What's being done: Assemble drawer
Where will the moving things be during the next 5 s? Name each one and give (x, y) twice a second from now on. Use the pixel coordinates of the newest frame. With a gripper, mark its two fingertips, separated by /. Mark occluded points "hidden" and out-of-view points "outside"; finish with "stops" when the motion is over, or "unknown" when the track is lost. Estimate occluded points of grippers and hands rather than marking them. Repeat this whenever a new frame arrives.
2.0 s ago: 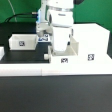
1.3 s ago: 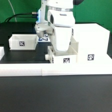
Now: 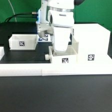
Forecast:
white drawer tray with knob: (63, 56) (63, 56) (63, 56) (63, 56) (64, 56) (65, 55) (65, 55) (66, 55) (66, 55) (66, 56) (66, 57)
gripper: (55, 55)/(55, 54) (56, 55)/(56, 54) (58, 55)/(58, 54) (58, 55)/(57, 54) (60, 55)/(60, 54) stops

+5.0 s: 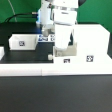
white drawer tray with knob: (66, 57) (66, 57) (66, 57) (66, 57) (66, 57) (66, 57) (66, 57) (68, 56) (69, 56) stops
gripper: (59, 55)/(59, 54) (60, 52)/(59, 47) (48, 46)/(48, 41) (40, 46)/(40, 41) (35, 52)/(34, 46) (35, 56)/(35, 49) (43, 57)/(43, 50) (49, 57)/(49, 49) (50, 58)/(50, 50) (49, 58)/(50, 50) (50, 58)/(52, 50)

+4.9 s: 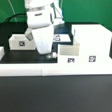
white drawer tray with knob: (70, 56) (70, 56) (69, 56) (70, 56) (69, 56) (69, 56) (70, 56) (72, 56) (75, 56) (78, 56) (80, 56)
gripper: (50, 58)/(51, 50) (49, 58)/(52, 50) (51, 58)/(53, 50) (52, 59)/(55, 50) (52, 59)/(55, 51) (54, 59)/(53, 51) (55, 59)/(53, 52) (58, 60)/(57, 53) (58, 60)/(57, 53) (67, 60)/(64, 52) (54, 60)/(53, 52)

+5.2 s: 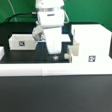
white drawer tray with knob: (81, 56) (83, 56) (84, 56) stops
gripper: (55, 59)/(54, 52) (64, 59)/(62, 52) (61, 60)/(60, 52) (45, 56)/(47, 50) (37, 50)/(41, 45) (36, 50)/(43, 45) (25, 42)/(39, 39) (24, 39)/(40, 37) (25, 35)/(42, 34) (27, 37)/(42, 35) (28, 37)/(43, 35)

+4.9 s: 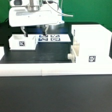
white drawer tray with knob: (23, 42) (24, 42) (24, 42) (24, 42) (24, 42) (24, 42) (25, 42) (27, 42) (33, 41) (39, 37) (43, 36)
gripper: (27, 37)/(43, 35) (33, 39)/(48, 37) (32, 42)/(47, 41) (32, 43)/(47, 41) (31, 42)/(46, 41) (30, 43)/(44, 42) (36, 43)/(38, 42) (37, 43)/(38, 42) (44, 40)/(45, 40) (51, 35)/(52, 35) (54, 35)/(55, 35)

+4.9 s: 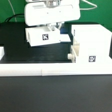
white drawer tray with knob: (43, 36) (44, 37) (46, 38) (50, 39) (54, 40) (53, 41) (54, 42) (56, 43) (58, 43) (59, 44) (61, 45)
gripper: (54, 35)/(55, 35) (53, 36)/(53, 35) (51, 37)/(52, 36) (50, 37)/(51, 37) (50, 38)/(50, 37) (50, 38)/(50, 38) (50, 39)/(51, 39) (52, 40)/(52, 40) (53, 41)/(53, 41) (54, 41)/(54, 41) (54, 42)/(54, 41)

